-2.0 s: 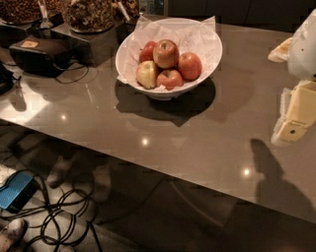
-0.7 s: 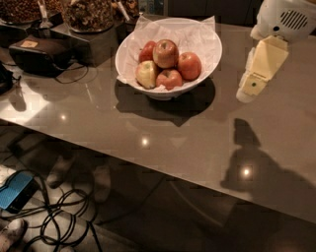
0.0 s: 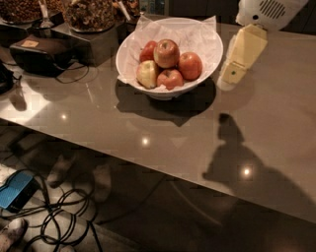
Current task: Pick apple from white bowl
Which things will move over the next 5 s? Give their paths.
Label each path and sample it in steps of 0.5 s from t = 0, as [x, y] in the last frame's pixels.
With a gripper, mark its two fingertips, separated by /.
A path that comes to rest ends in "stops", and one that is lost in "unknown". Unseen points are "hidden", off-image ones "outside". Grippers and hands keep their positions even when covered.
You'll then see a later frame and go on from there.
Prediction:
robot gripper: [224, 88]/[238, 22] [209, 80]/[224, 18] [195, 72]/[211, 15] [182, 62]/[198, 5] [168, 50]/[184, 2] [167, 50]/[182, 4] [161, 50]/[175, 6] [158, 52]/[171, 11] [159, 53]/[171, 17] [161, 55]/[170, 24] [158, 61]/[167, 31]

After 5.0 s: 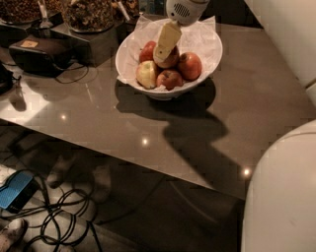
red apple: [166, 54] [166, 54] [166, 54] [166, 54] [166, 54] [166, 54] [166, 54] [166, 54] [166, 54] [165, 51] [164, 43]
robot gripper: [158, 61]/[167, 31] [159, 64]/[167, 34] [160, 65]/[167, 37] [161, 67]/[168, 39] [162, 68]/[169, 40] [161, 70]/[168, 42] [160, 72]/[167, 44] [163, 67]/[167, 48] [163, 67]/[167, 49] [163, 65]/[166, 46] [160, 57]/[165, 39]

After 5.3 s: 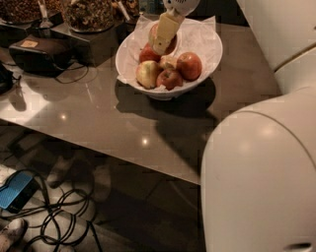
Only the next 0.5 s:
red apple: [163, 38] [157, 24]
robot gripper: [158, 53]/[164, 33] [154, 39]/[159, 19]

